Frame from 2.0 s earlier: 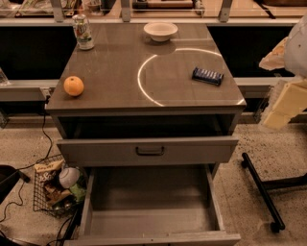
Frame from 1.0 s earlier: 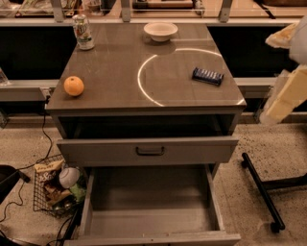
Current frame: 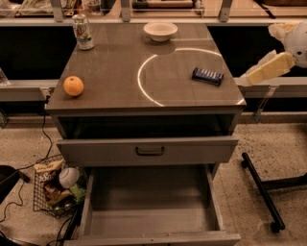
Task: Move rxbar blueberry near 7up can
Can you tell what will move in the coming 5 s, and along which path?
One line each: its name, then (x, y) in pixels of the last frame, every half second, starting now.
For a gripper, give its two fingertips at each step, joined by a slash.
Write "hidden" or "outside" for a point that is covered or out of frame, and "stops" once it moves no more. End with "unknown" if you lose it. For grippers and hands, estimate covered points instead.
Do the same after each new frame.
robot gripper: (238, 82)/(270, 28) (236, 81)/(268, 30) (229, 77)/(257, 32) (222, 77)/(247, 36) (220, 80)/(243, 40) (219, 82)/(239, 46) (218, 84)/(236, 50) (215, 87)/(232, 56) (213, 90)/(228, 61) (211, 86)/(222, 63) (209, 82)/(216, 66)

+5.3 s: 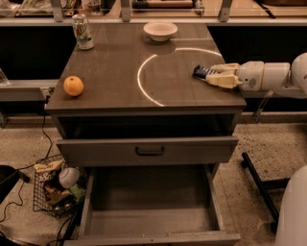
blue rxbar snack bar: (208, 75) (208, 75) (208, 75) (208, 75) (207, 75) (206, 63) (201, 41) (194, 24) (183, 27) (176, 26) (168, 15)
robot gripper: (208, 79)/(212, 68) (208, 79)/(212, 68) (208, 79)/(212, 68) (208, 79)/(212, 68) (207, 78)/(212, 68) (205, 67)/(211, 56) (200, 45)/(207, 33) (192, 27)/(199, 15) (182, 30)/(189, 19) (175, 30)/(182, 19) (166, 18)/(173, 9)

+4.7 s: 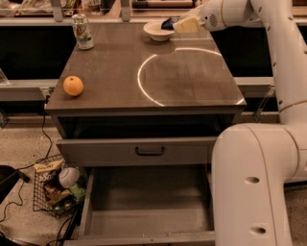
blue rxbar snack bar: (176, 24) (165, 10) (151, 11) (136, 18) (122, 26) (115, 32) (107, 38) (105, 41) (102, 44) (101, 45) (104, 51)
robot gripper: (175, 27)/(181, 16) (162, 14)/(169, 5) (149, 14)/(155, 5) (135, 22)/(142, 12) (121, 29)/(129, 20) (114, 35)/(121, 26) (106, 40)/(113, 33) (103, 43)/(111, 36) (101, 46)/(108, 38) (100, 46)/(107, 39) (94, 51)/(113, 37)

